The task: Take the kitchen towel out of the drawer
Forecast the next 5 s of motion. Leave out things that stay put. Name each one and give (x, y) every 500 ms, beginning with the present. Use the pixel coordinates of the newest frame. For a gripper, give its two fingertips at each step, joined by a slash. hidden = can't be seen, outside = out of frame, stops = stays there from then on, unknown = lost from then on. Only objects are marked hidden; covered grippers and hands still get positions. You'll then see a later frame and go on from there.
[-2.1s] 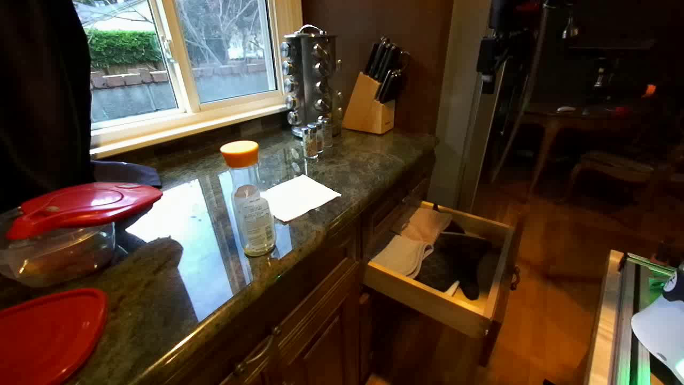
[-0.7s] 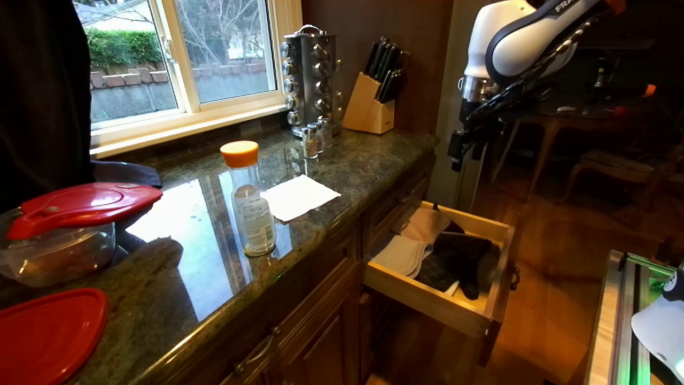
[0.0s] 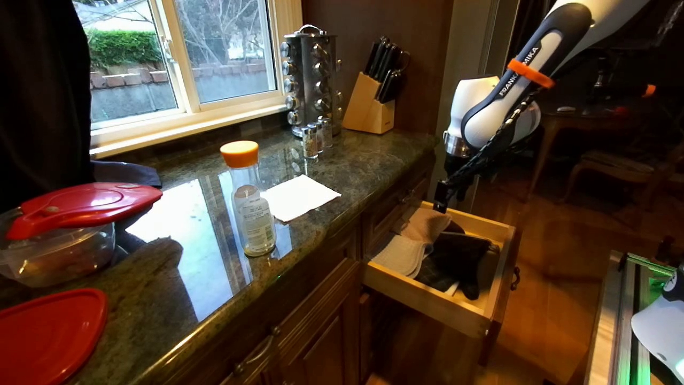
grey waffle kitchen towel: (399, 258) (399, 258) (399, 258) (399, 258) (399, 258) (399, 258) (399, 258) (400, 255) (410, 253) (424, 251) (433, 239)
gripper: (459, 200)/(443, 212) (455, 203)/(439, 214) (450, 222)/(433, 232) (442, 232)/(425, 242) (432, 235)/(414, 244) (427, 243)/(413, 250) (423, 247)/(416, 250) (417, 241)/(415, 242) (436, 239)/(434, 240) (453, 229)/(451, 230) (449, 203)/(448, 204)

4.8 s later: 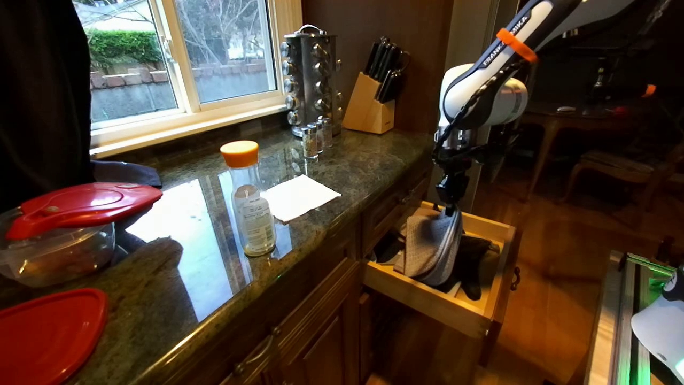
grey waffle kitchen towel: (431, 247) (435, 226) (432, 196) (416, 169) (401, 143) (372, 126) (317, 129) (318, 137) (340, 146) (355, 154) (355, 158)
white paper napkin: (298, 197) (298, 197) (298, 197) (298, 197) (298, 197) (298, 197) (298, 197) (313, 198) (332, 201) (345, 202) (345, 202)
gripper: (452, 215)/(451, 216) (442, 183)/(440, 184) (432, 152)/(430, 152) (428, 122)/(426, 122) (421, 113)/(420, 113) (374, 64)/(373, 65) (316, 71)/(314, 72) (340, 102)/(338, 103) (372, 120)/(370, 121) (386, 120)/(379, 127) (376, 96)/(361, 112)

